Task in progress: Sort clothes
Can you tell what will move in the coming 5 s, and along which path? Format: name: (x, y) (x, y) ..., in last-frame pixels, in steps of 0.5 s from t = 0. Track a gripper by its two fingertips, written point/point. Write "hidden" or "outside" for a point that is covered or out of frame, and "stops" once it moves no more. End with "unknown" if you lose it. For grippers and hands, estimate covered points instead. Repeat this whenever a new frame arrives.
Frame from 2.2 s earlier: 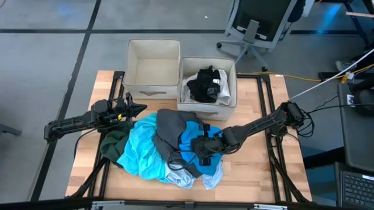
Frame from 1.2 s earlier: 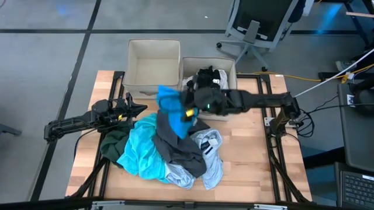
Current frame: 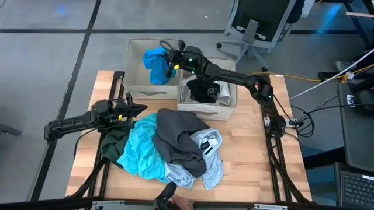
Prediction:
bright blue cloth: (159, 65) (162, 70) (160, 75) stops
turquoise shirt: (144, 149) (144, 149) (144, 149) (144, 149) (144, 149) (144, 149) (144, 149) (144, 149) (144, 149) (145, 145) (151, 129)
robot's left gripper: (147, 107)/(147, 107) (147, 107)/(147, 107) (147, 107)/(147, 107) (146, 104)/(147, 108) (146, 99)/(148, 108) (141, 117)/(143, 126) (144, 134)/(147, 143) (148, 144)/(150, 153) (151, 144)/(151, 144) (152, 124)/(152, 124) (152, 99)/(152, 99)
robot's right gripper: (160, 53)/(160, 53) (164, 61)/(165, 59) (165, 63)/(171, 53) (193, 87)/(198, 73) (208, 124)/(212, 111) (215, 140)/(220, 128) (213, 144)/(219, 132) stops

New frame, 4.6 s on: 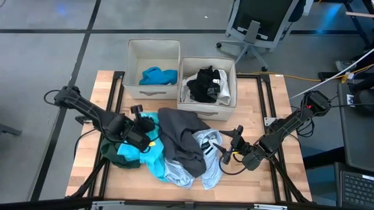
turquoise shirt: (146, 145) (152, 127) (153, 96) (154, 65) (155, 60) (156, 56) (156, 60) (155, 69) stops
robot's left gripper: (152, 120)/(152, 120) (151, 95)/(151, 95) (139, 66)/(139, 66) (138, 32)/(138, 32) outside (140, 11)/(140, 11) (152, 48)/(152, 49) (159, 68)/(159, 69) (156, 72)/(157, 74) (154, 58)/(159, 64) (148, 67)/(153, 74)

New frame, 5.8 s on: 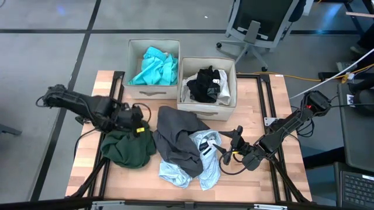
dark green garment: (129, 144) (129, 144) (130, 144) (133, 142) (133, 142) (133, 141) (137, 127) (143, 100) (149, 78) (150, 70) (150, 70)
robot's left gripper: (137, 121)/(139, 129) (135, 128)/(138, 136) (138, 132)/(141, 139) (142, 134)/(145, 141) (144, 137)/(144, 138) (144, 134)/(145, 134) (146, 123)/(147, 124) (148, 90)/(148, 91) (154, 54)/(155, 54) (158, 47)/(158, 47) (159, 70)/(159, 71)

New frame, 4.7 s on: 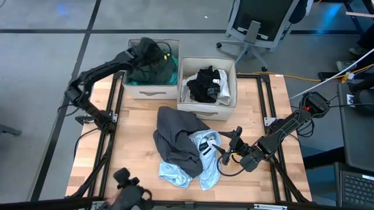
robot's left gripper: (157, 56)/(158, 56) (159, 72)/(159, 73) (157, 64)/(161, 68) (155, 55)/(160, 61) (158, 76)/(161, 85) (167, 107)/(166, 117) (171, 136)/(168, 146) (165, 138)/(162, 147) (168, 132)/(166, 141) (169, 131)/(168, 139) (167, 135)/(167, 136)

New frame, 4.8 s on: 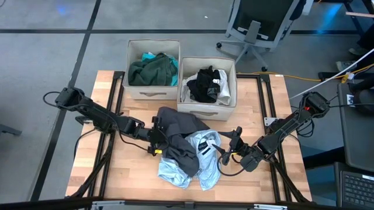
dark gray garment: (179, 138) (178, 140) (176, 138) (169, 126) (162, 114) (154, 93) (148, 69) (151, 63) (157, 60) (158, 63) (155, 67)
robot's left gripper: (167, 135)/(167, 136) (169, 134)/(169, 134) (165, 125)/(165, 125) (157, 109)/(157, 109) (150, 93)/(150, 93) (138, 74)/(138, 74) (124, 48)/(124, 48) (129, 35)/(129, 35) (143, 36)/(143, 36) (147, 54)/(147, 54) (147, 73)/(147, 73)

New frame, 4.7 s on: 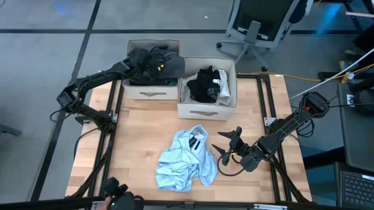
robot's left gripper: (147, 62)/(147, 62) (149, 77)/(149, 77) (149, 77)/(151, 79) (143, 67)/(147, 71) (150, 56)/(154, 61) (167, 66)/(171, 70) (165, 76)/(169, 80) (164, 73)/(168, 77) (158, 61)/(162, 66) (161, 88)/(163, 95) (168, 120)/(168, 127)

